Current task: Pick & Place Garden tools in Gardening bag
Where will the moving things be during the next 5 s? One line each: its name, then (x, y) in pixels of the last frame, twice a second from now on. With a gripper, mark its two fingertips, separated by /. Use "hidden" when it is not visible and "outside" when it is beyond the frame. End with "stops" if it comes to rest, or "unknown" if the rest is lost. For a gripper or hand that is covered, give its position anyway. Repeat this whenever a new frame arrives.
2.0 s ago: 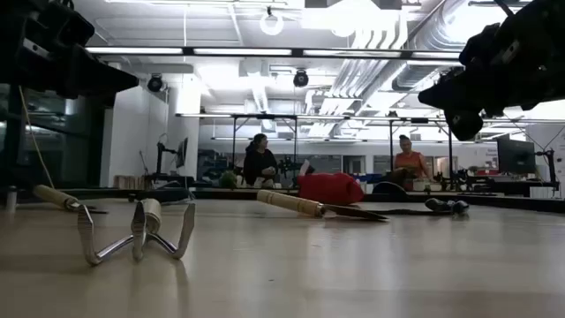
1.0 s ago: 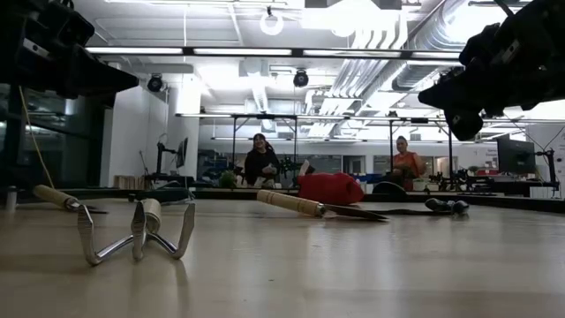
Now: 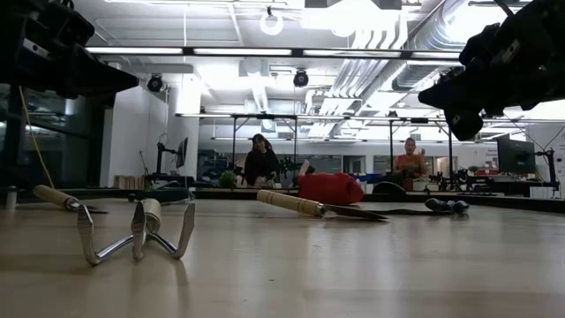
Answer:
robot's right gripper: (419, 98)/(419, 99) (419, 98)/(419, 98) (419, 98)/(419, 99) (419, 98)/(419, 99) (419, 98)/(419, 99) (419, 98)/(419, 99) (419, 98)/(419, 99) (416, 94)/(416, 94) (406, 83)/(406, 83) (393, 100)/(393, 100) (388, 135)/(386, 141)

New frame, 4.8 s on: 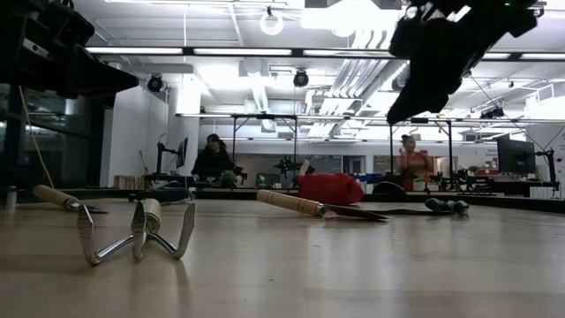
robot's right gripper: (389, 122)/(388, 126) (395, 173)/(390, 175) (404, 216)/(398, 213) (403, 216)/(398, 214) (392, 200)/(387, 200) (389, 200)/(383, 198) (394, 205)/(388, 202) (388, 203)/(383, 200) (389, 220)/(383, 216) (397, 226)/(390, 222) (393, 199)/(385, 198)

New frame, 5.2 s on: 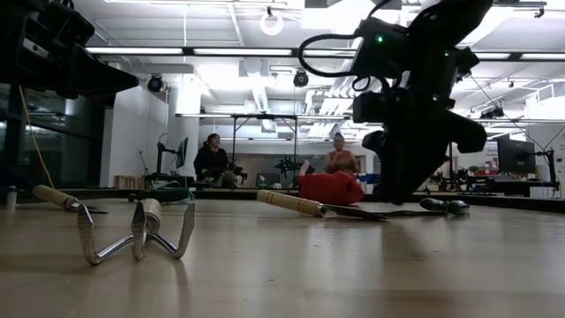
dark green pruning shears with strap: (442, 207) (442, 207) (442, 207) (440, 206) (430, 194) (421, 170) (419, 154) (406, 134) (403, 91) (421, 34) (450, 18)
robot's right gripper: (395, 204)/(386, 202) (399, 225)/(388, 221) (408, 229)/(405, 227) (397, 216)/(397, 216) (372, 157)/(372, 157) (368, 95)/(368, 95) (376, 66)/(376, 66) (386, 46)/(386, 46) (400, 5)/(400, 5) outside outside

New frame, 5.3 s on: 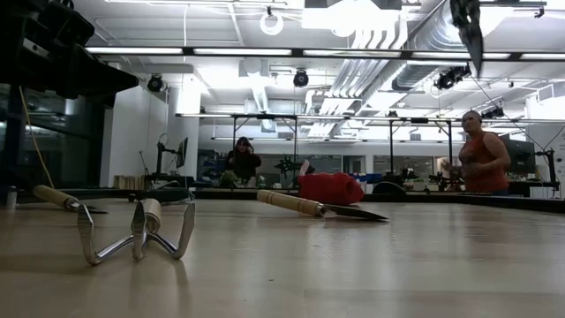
dark green pruning shears with strap: (467, 9) (496, 27) (533, 11) hidden hidden hidden hidden hidden hidden hidden hidden

